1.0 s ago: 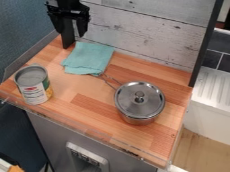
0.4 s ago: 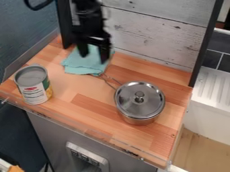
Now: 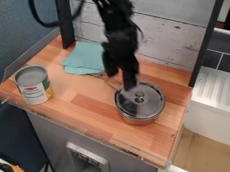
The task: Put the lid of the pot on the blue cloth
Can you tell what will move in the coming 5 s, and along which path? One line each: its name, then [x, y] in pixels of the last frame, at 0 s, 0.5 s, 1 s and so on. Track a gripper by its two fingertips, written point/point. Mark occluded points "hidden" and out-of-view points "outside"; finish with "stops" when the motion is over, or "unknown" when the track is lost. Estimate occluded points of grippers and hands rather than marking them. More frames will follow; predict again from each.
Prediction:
steel pot lid with knob: [140, 100] [140, 100] [142, 100] [144, 99] [152, 95] [146, 77] [123, 24] hidden [72, 24] [76, 43] [79, 61]
steel pot with wire handle: [138, 102] [139, 102] [141, 102] [142, 101] [150, 97] [151, 97] [148, 97] stops
black robot gripper: [111, 76]/[129, 90] [124, 95]/[140, 107] [136, 98]/[145, 107] [141, 95]/[145, 101] [150, 91]/[155, 96] [141, 74]/[148, 78] [118, 26]/[126, 28] outside [68, 20]/[74, 24] [73, 40]/[79, 43] [73, 55]/[84, 58]

